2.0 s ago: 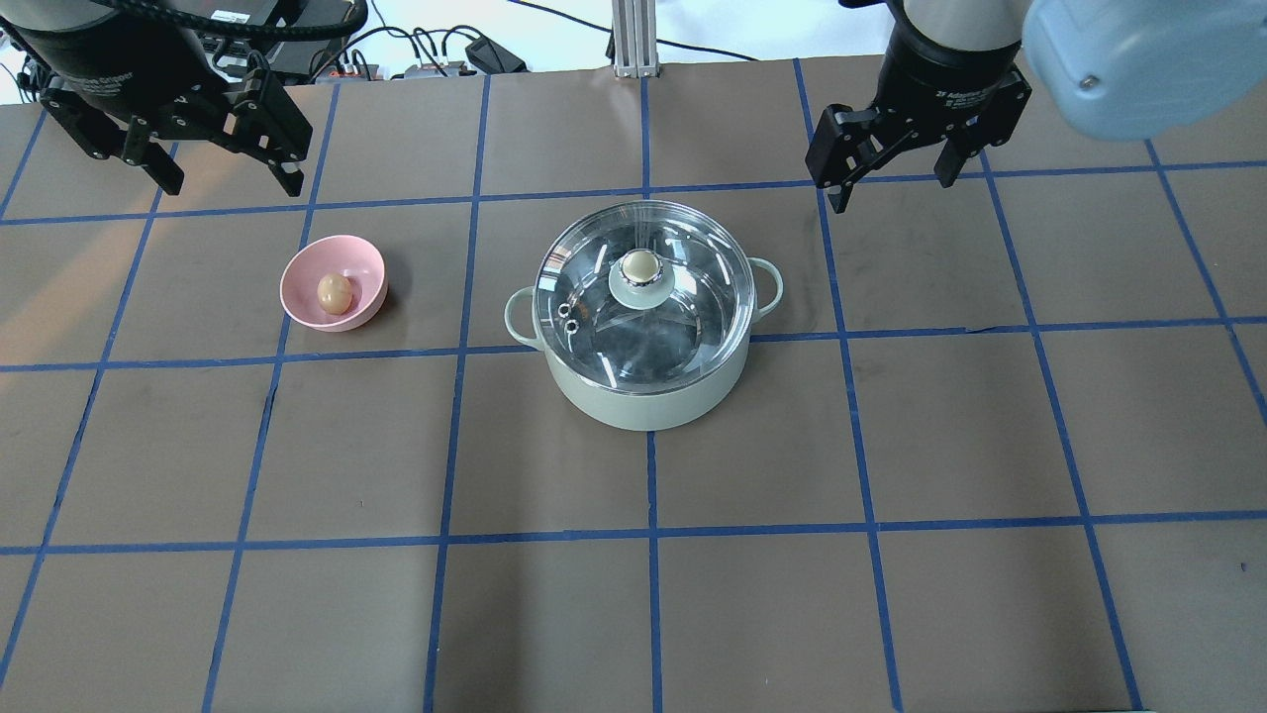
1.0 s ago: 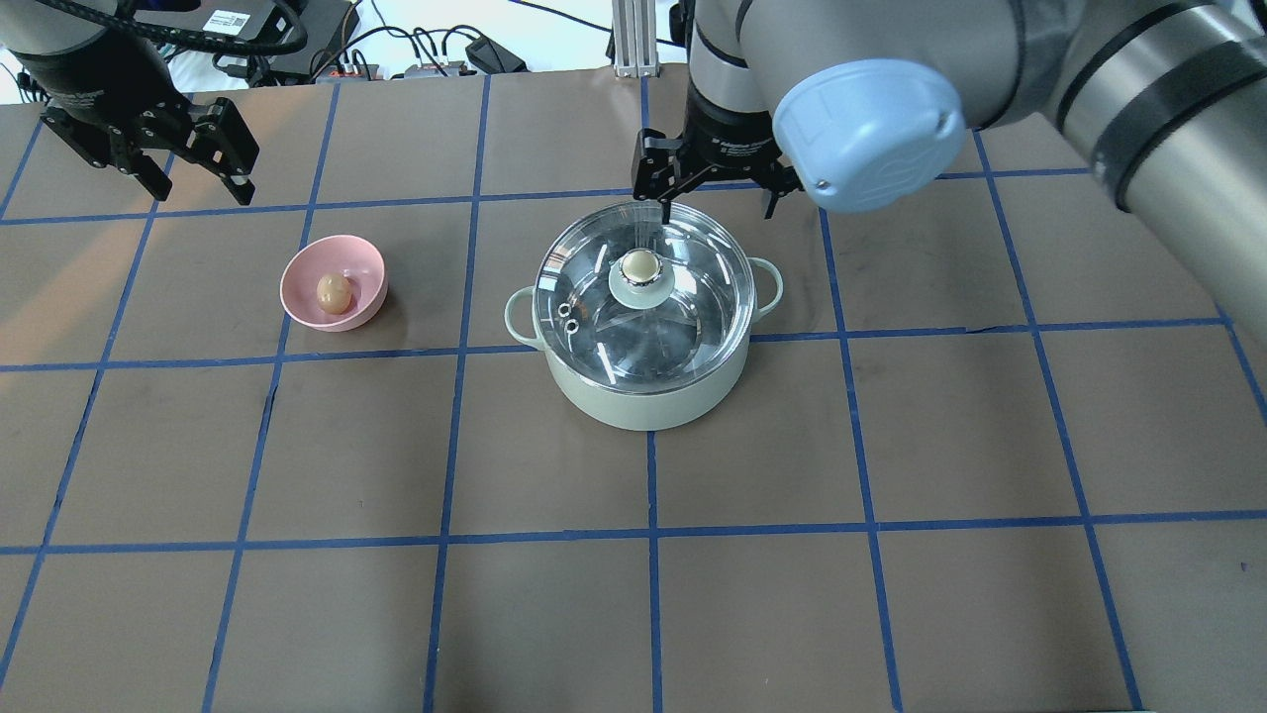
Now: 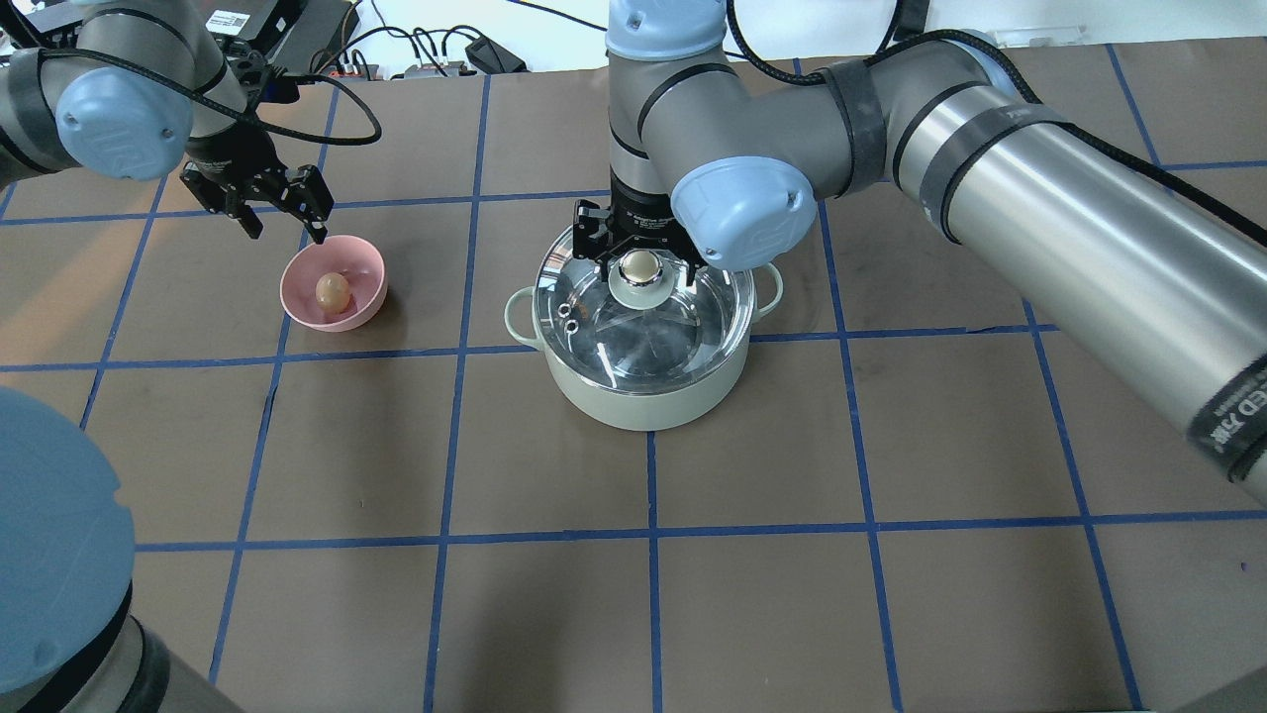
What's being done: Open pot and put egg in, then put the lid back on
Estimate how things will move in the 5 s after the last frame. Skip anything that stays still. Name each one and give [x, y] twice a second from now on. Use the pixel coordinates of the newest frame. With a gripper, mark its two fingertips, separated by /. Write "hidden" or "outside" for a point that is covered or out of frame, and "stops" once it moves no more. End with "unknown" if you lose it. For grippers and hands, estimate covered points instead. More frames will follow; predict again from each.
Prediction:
glass pot lid: [645, 295] [649, 284] [652, 272] [765, 225] [886, 208] [930, 209] [934, 209] stops
brown egg: [333, 293] [333, 293] [333, 293] [333, 293] [333, 293] [333, 293] [333, 293] [328, 294] [317, 295] [320, 272] [372, 233]
robot's left gripper: [259, 230]/[319, 235] [284, 251]/[336, 256] [295, 269]/[344, 273] [300, 279]/[348, 284] [304, 285]/[351, 289] [308, 289]/[355, 293] [316, 292]/[351, 295] [314, 290]/[344, 292] [298, 295]/[330, 297] [275, 263]/[313, 263] [360, 216]/[401, 218]
robot's right gripper: [610, 280]/[688, 285] [623, 283]/[674, 286] [623, 258]/[668, 261] [725, 211]/[772, 209] [896, 189]/[942, 184] [923, 195]/[968, 188] stops

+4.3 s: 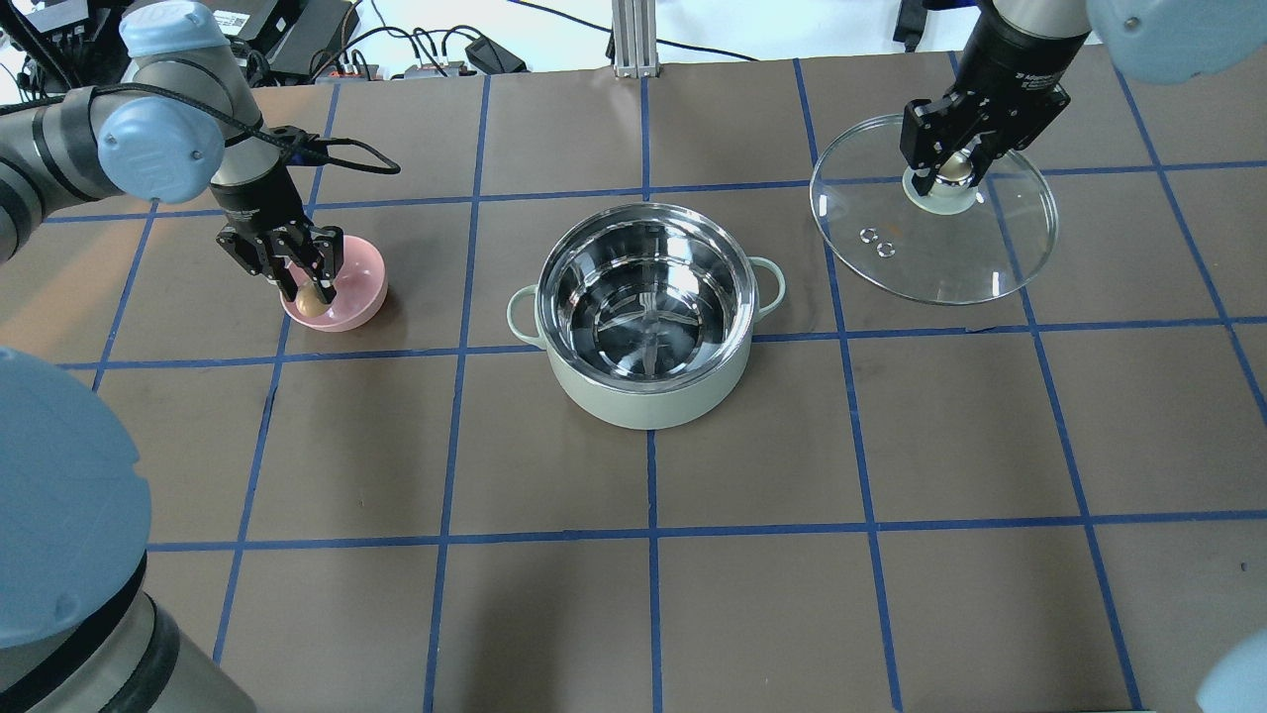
glass pot lid: [934, 206] [940, 206] [942, 206] [944, 206] [944, 208] [946, 208] [948, 208] [952, 204] [909, 205] [840, 210] [723, 231]
brown egg: [311, 295] [336, 234] [434, 232] [532, 230] [587, 247] [614, 273] [619, 300] [609, 297] [603, 291] stops
robot's left gripper: [279, 279]/[314, 280] [310, 234]/[350, 235] [434, 210]/[476, 211] [519, 230]/[559, 231] [574, 244]/[611, 246] [597, 275]/[633, 277] [576, 265]/[642, 266] [483, 223]/[565, 226] [287, 156]/[379, 155] [189, 145]/[291, 141] [175, 140]/[281, 134]
robot's right gripper: [922, 194]/[967, 186] [927, 192]/[973, 184] [933, 192]/[978, 184] [933, 193]/[978, 184] [932, 194]/[977, 186] [932, 195]/[978, 186] [935, 195]/[980, 186] [939, 190]/[985, 181] [897, 185]/[949, 179] [736, 200]/[788, 195] [647, 223]/[695, 222]

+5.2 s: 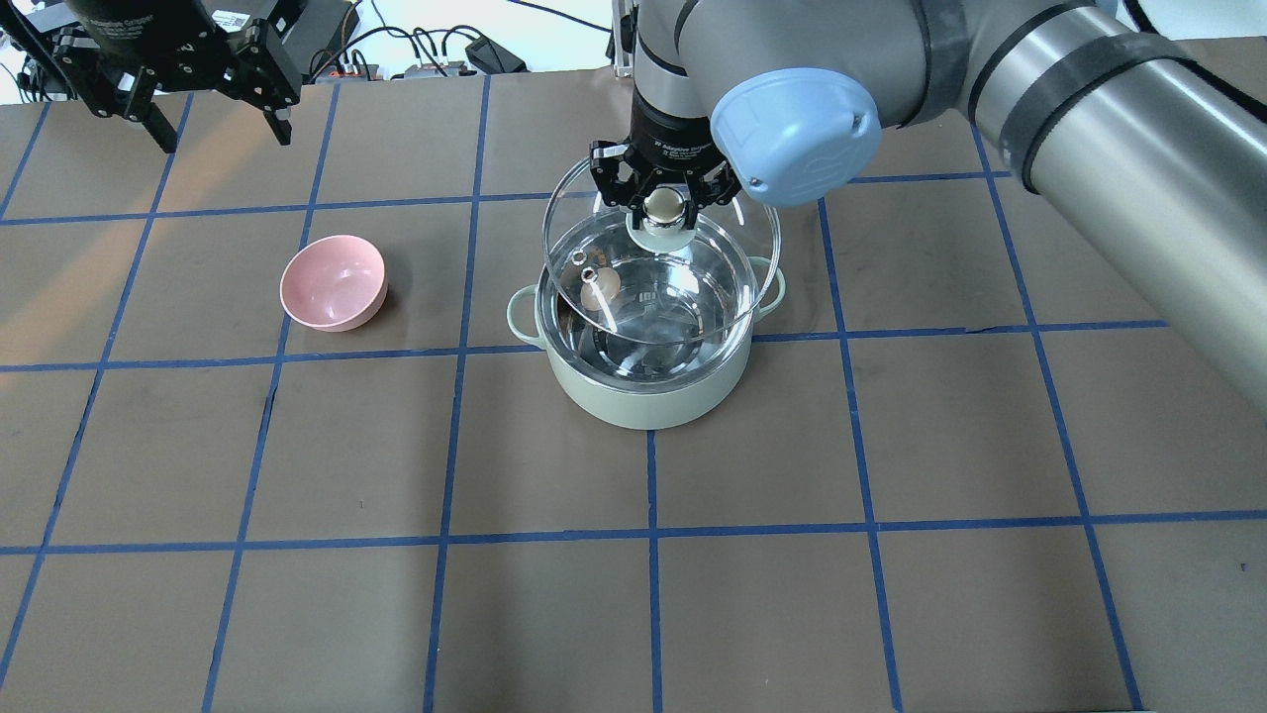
glass pot lid: [661, 242] [645, 265] [647, 272] [648, 279] [649, 285] [645, 289] stops
robot's right gripper: [635, 230]/[682, 231] [624, 246]/[670, 248] [624, 253]/[669, 255] [626, 260]/[671, 262] [628, 272]/[673, 274] [622, 279]/[667, 281] [623, 282]/[667, 285] [623, 283]/[669, 286] [617, 278]/[677, 282] [619, 264]/[685, 266] [694, 225]/[721, 224]

